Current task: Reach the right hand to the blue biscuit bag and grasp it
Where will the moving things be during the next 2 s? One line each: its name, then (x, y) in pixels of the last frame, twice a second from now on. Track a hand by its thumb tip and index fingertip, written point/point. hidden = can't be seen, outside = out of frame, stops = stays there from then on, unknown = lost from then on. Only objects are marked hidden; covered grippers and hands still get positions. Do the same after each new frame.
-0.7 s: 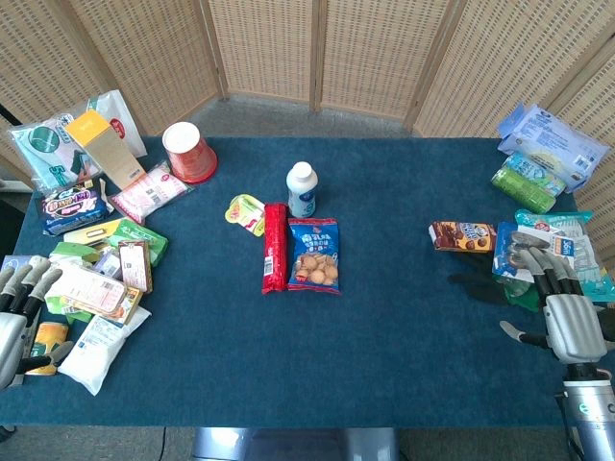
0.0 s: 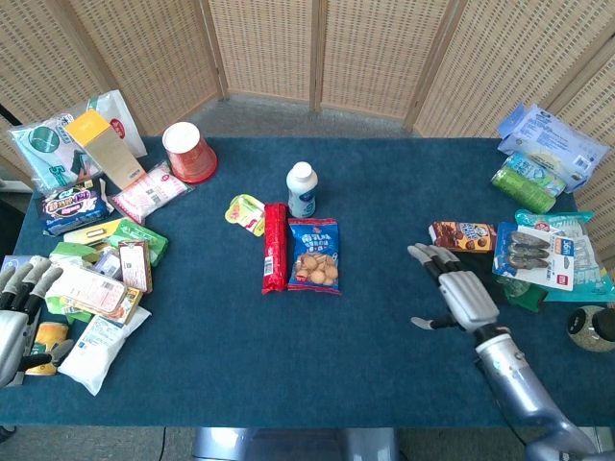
right robot hand: (412, 320)/(408, 249) (359, 306)/(352, 240) (315, 293)/(308, 231) (308, 292)/(302, 231) (313, 289)/(306, 241)

